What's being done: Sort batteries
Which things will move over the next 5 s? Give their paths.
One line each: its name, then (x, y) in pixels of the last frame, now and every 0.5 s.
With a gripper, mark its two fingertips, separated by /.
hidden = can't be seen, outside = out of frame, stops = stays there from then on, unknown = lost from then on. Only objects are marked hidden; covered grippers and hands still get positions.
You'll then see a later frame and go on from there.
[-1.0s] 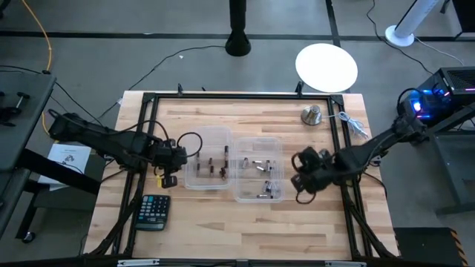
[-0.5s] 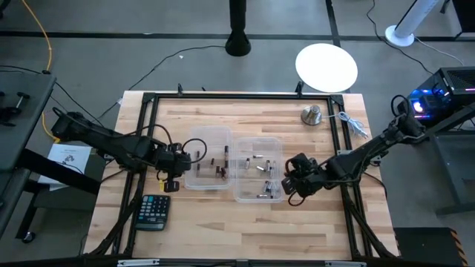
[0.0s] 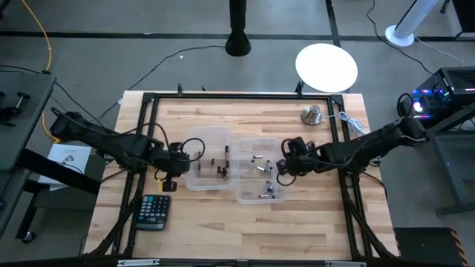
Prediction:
robot's left gripper: (186, 172)/(186, 172) (180, 158)/(180, 158) (191, 128)/(191, 128) (193, 134)/(193, 134) (191, 136)/(191, 136) (188, 132)/(188, 132) (188, 132)/(188, 132) (183, 134)/(183, 134) (187, 147)/(187, 147) stops
robot's right gripper: (283, 155)/(283, 155) (305, 145)/(305, 145) (296, 146)/(296, 146) (296, 141)/(296, 141) (304, 143)/(304, 143) (295, 147)/(295, 147) (291, 148)/(291, 148) (293, 149)/(293, 149) (300, 141)/(300, 141) stops

